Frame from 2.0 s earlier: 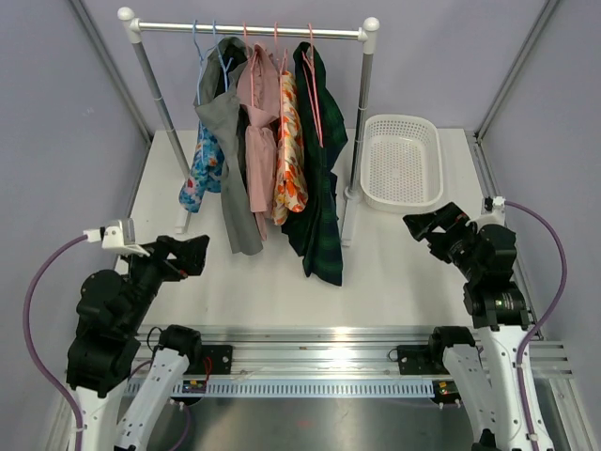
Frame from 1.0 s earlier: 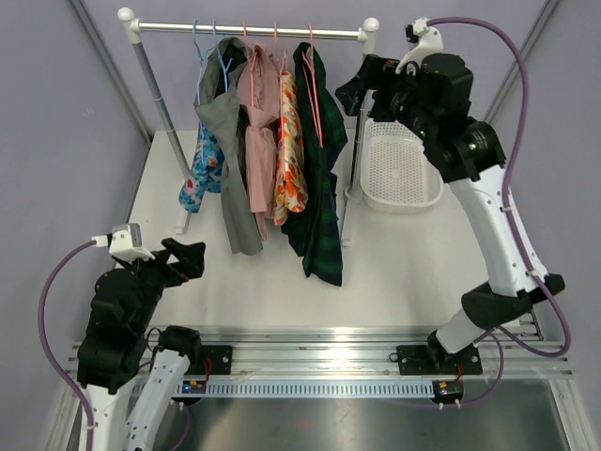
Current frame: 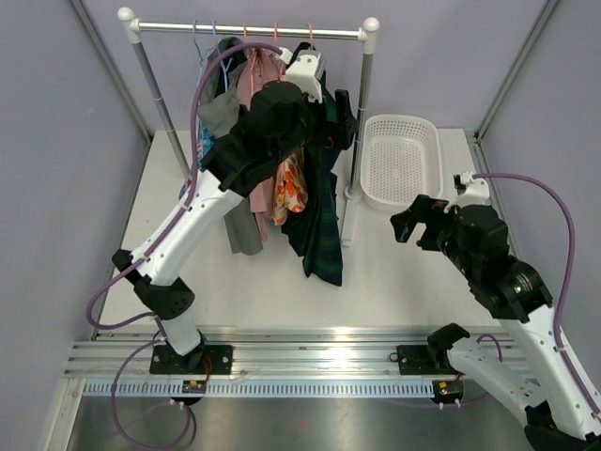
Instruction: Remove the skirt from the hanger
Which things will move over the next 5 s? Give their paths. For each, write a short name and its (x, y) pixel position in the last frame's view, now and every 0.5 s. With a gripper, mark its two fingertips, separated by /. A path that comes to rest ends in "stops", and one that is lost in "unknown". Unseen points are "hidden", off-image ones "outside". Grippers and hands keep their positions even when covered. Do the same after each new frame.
green plaid skirt: (316, 174) (316, 174) (321, 168) (317, 177) (301, 270) (300, 272) (291, 271) (406, 212) (440, 136) (409, 110) (397, 143)
pink hanger: (313, 86) (313, 86) (326, 79) (324, 73) (317, 68) (286, 79) (265, 118) (241, 152) (245, 163) (271, 143) (308, 80)
robot's left gripper: (317, 116)/(355, 122) (303, 108)/(342, 109) (325, 102)/(325, 102) (324, 94)/(324, 94) (318, 82)/(318, 82) (290, 102)/(290, 102) (262, 119)/(262, 119) (226, 174)/(226, 174) (223, 184)/(223, 184) (283, 158)/(283, 158) (315, 97)/(315, 97)
robot's right gripper: (393, 216)/(427, 221) (398, 226)/(432, 230) (395, 239)/(428, 243) (375, 222)/(406, 221) (292, 202)/(326, 191) (305, 299)/(337, 292) (310, 275)/(310, 275) (457, 102)/(457, 102) (453, 42)/(453, 42) (415, 73)/(415, 73) (385, 179)/(411, 192)

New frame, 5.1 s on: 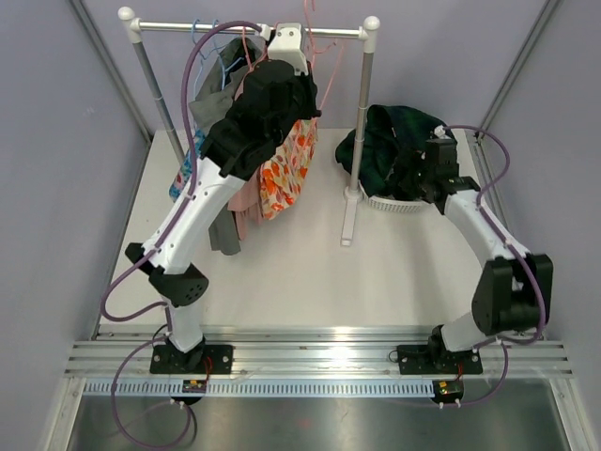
orange floral skirt: (289, 150) (290, 148) (290, 148) (291, 146) (290, 144) (281, 143) (269, 140) (259, 147) (264, 154) (340, 179) (412, 162)
pink hanger: (317, 64) (322, 76) (325, 89) (325, 89) (324, 89) (326, 89) (326, 89) (327, 88) (331, 88) (333, 93) (333, 95)
pink hanger: (281, 92) (282, 91) (282, 92) (282, 91) (280, 89) (266, 85) (246, 80) (238, 81) (223, 86) (209, 97) (213, 123)
robot's left gripper: (314, 89)/(314, 89) (320, 107)/(329, 107) (262, 82)/(283, 81) (266, 98)/(285, 97) (274, 106)/(284, 105) (273, 95)/(273, 95) (250, 93)/(250, 93) (249, 99)/(250, 99) (236, 102)/(236, 102) (219, 106)/(219, 106) (219, 138)/(219, 138)
robot's right gripper: (384, 177)/(411, 191) (380, 183)/(408, 194) (383, 193)/(411, 204) (384, 200)/(412, 210) (384, 203)/(412, 212) (377, 192)/(405, 197) (276, 169)/(298, 147) (235, 209)/(255, 190) (277, 207)/(277, 207) (403, 180)/(403, 180) (418, 95)/(418, 95)

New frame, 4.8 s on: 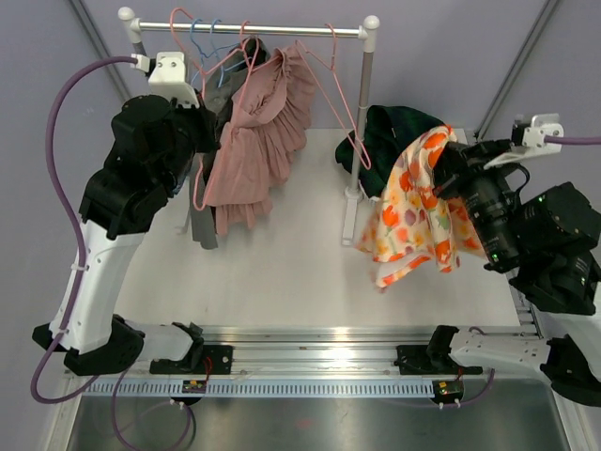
orange floral skirt: (421, 205) (402, 115) (432, 127) (411, 157) stops
pink hanger: (336, 94) (330, 96) (328, 92) (333, 89) (321, 89) (330, 94) (325, 96) (326, 96) (338, 98) (335, 96) (329, 97)
pink hanger: (207, 103) (221, 145) (220, 155) (260, 137) (273, 84) (292, 90) (291, 96) stops
robot's left gripper: (214, 114)/(214, 114) (222, 153)/(222, 153) (219, 163)/(219, 163) (261, 143)/(261, 143) (272, 94)/(272, 94) (291, 108)/(292, 108) (254, 94)/(281, 98) (238, 90)/(264, 92) (239, 89)/(261, 90) (250, 87)/(267, 87) (262, 85)/(262, 85)
robot's right gripper: (429, 137)/(429, 137) (462, 44)/(462, 44) (440, 51)/(440, 51) (377, 171)/(406, 177) (383, 186)/(411, 190) (382, 214)/(408, 218) (381, 216)/(407, 220) stops

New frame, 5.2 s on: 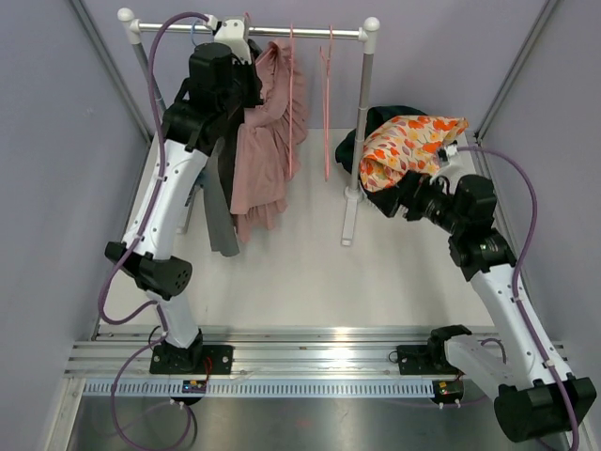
pink ruffled skirt: (269, 139) (256, 148) (253, 148) (247, 178) (262, 169) (237, 183) (243, 186) (225, 201) (224, 197) (256, 180) (254, 210)
grey skirt: (226, 146) (225, 144) (224, 144) (212, 150) (223, 145) (230, 143) (227, 140) (215, 129) (160, 145) (246, 150) (230, 166)
blue floral skirt: (197, 153) (197, 153) (197, 153) hidden (195, 150) hidden hidden (219, 101) (212, 117) (247, 104) (198, 138)
pink hanger: (327, 98) (331, 98) (324, 96) (329, 97) (326, 97) (330, 97) (331, 98) (332, 98) (334, 98) (336, 105) (325, 116)
pink hanger: (292, 98) (296, 98) (293, 97) (299, 98) (299, 98) (297, 97) (299, 96) (298, 96) (299, 97) (318, 105) (302, 120)
pink hanger: (255, 86) (246, 78) (248, 75) (246, 98) (241, 99) (220, 110) (223, 120) (262, 109) (230, 113) (205, 148) (195, 200)
blue hanger: hidden hidden hidden (216, 83) (218, 83) (214, 85) (212, 86) (198, 85) (193, 86) (224, 86) (216, 101)
blue hanger: (201, 85) hidden hidden (199, 85) (199, 85) (199, 85) (198, 84) (191, 80) (183, 80) (192, 83) (178, 99)
white clothes rack: (255, 127) (255, 127) (255, 127) (255, 127) (255, 127) (255, 127) (255, 127) (254, 128) (254, 129) (254, 134) (251, 148)
robot's left gripper: (260, 83)/(260, 83) (250, 71)/(250, 71) (251, 80)/(251, 80) (251, 100)/(251, 100) (244, 97)/(244, 97) (223, 118)/(223, 118) (232, 102)/(232, 102) (252, 79)/(252, 79) (227, 90)/(227, 90) (221, 117)/(221, 117) (216, 175)/(216, 175)
robot's right gripper: (370, 195)/(392, 195) (253, 147)/(279, 127) (222, 195)/(230, 189) (243, 244)/(244, 244) (239, 254)/(240, 254) (225, 271)/(226, 271) (223, 260)/(223, 259) (219, 315)/(220, 315) (238, 300)/(238, 300) (253, 259)/(253, 259) (305, 216)/(305, 216)

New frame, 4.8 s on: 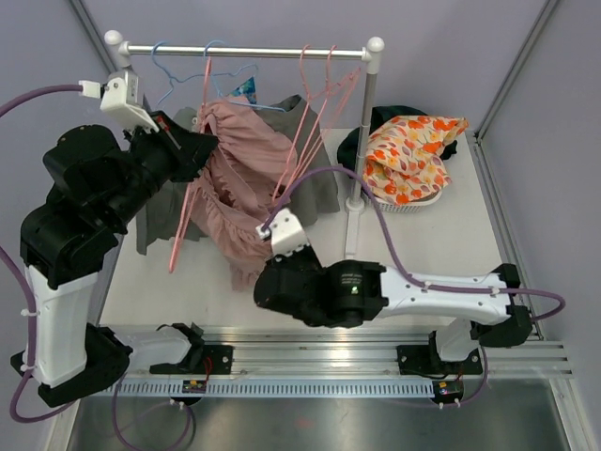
pink ruffled skirt: (244, 188) (274, 251) (282, 267) (362, 244) (467, 230) (418, 158) (406, 158) (411, 179) (411, 195) stops
grey skirt: (239, 171) (212, 155) (242, 146) (225, 167) (227, 160) (233, 167) (235, 170) (237, 165) (233, 171) stops
blue floral skirt: (221, 127) (155, 160) (187, 150) (184, 147) (198, 141) (185, 148) (185, 154) (194, 160) (197, 160) (197, 160) (187, 164)
pink hanger: (321, 117) (333, 115) (319, 120) (318, 122) (315, 111) (315, 112) (321, 121) (321, 122) (333, 124) stops
pink hanger: (193, 169) (199, 261) (205, 265) (208, 258) (225, 236) (232, 221) (239, 206) (251, 154) (265, 117) (266, 126) (279, 124)
blue hanger: (224, 101) (202, 101) (220, 105) (215, 113) stops
blue hanger: (183, 94) (167, 108) (176, 105) (171, 110) stops
robot's left gripper: (215, 137)/(216, 137) (208, 241)/(208, 241) (223, 249)/(223, 249) (213, 247)/(213, 247) (232, 222)/(232, 222) (244, 205)/(244, 205) (247, 200)/(247, 200) (259, 146)/(259, 146) (271, 100)/(271, 100) (261, 110)/(269, 109) (220, 95)/(233, 93)
robot's right gripper: (291, 251)/(291, 251) (288, 196)/(288, 196) (289, 182)/(289, 182) (376, 200)/(376, 200) (430, 99)/(431, 99) (481, 11)/(481, 11) (430, 19)/(430, 19) (384, 94)/(413, 99) (375, 166)/(401, 172) (377, 179)/(404, 183) (378, 187)/(405, 191)

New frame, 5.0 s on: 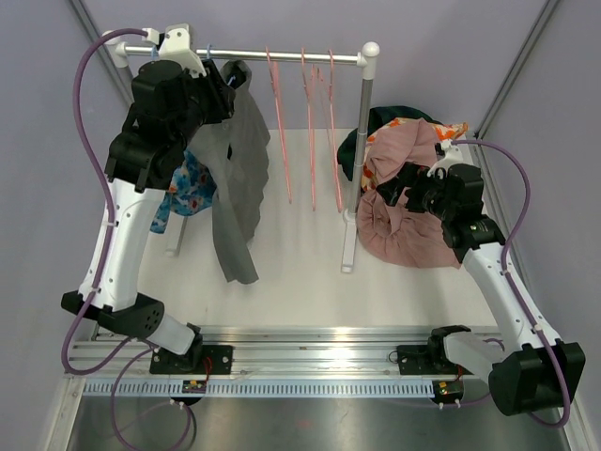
grey skirt: (231, 166) (229, 169) (234, 158) (229, 149) (226, 155) (221, 154) (222, 176) (228, 216) (235, 225) (241, 267) (240, 254)
blue floral skirt: (186, 164) (184, 164) (186, 162) (185, 164) (185, 164) (187, 164) (189, 161) (192, 156) (191, 153) (194, 151) (195, 149)
pink hanger: (311, 126) (300, 126) (308, 123) (305, 125) (302, 126) (303, 126) (303, 126) (302, 126) (302, 123) stops
blue hanger: (219, 111) (219, 113) (221, 103) (210, 91) (204, 94) (192, 99) (191, 113) (200, 135) (200, 142) (194, 181) (176, 186)
robot's left gripper: (219, 93)/(232, 92) (211, 91)/(224, 89) (227, 99)/(228, 98) (219, 86)/(219, 86) (214, 92)/(214, 92) (209, 98)/(209, 98) (203, 116)/(203, 116) (216, 127)/(216, 127) (209, 131)/(209, 131) (197, 149)/(197, 149) (195, 153)/(196, 153)
robot's right gripper: (379, 188)/(406, 191) (379, 188)/(407, 192) (380, 190)/(407, 194) (368, 185)/(395, 184) (241, 185)/(269, 158) (212, 202)/(213, 202) (217, 221)/(218, 221) (222, 257)/(223, 256) (221, 271)/(221, 270) (240, 353)/(240, 352) (253, 324)/(253, 323)

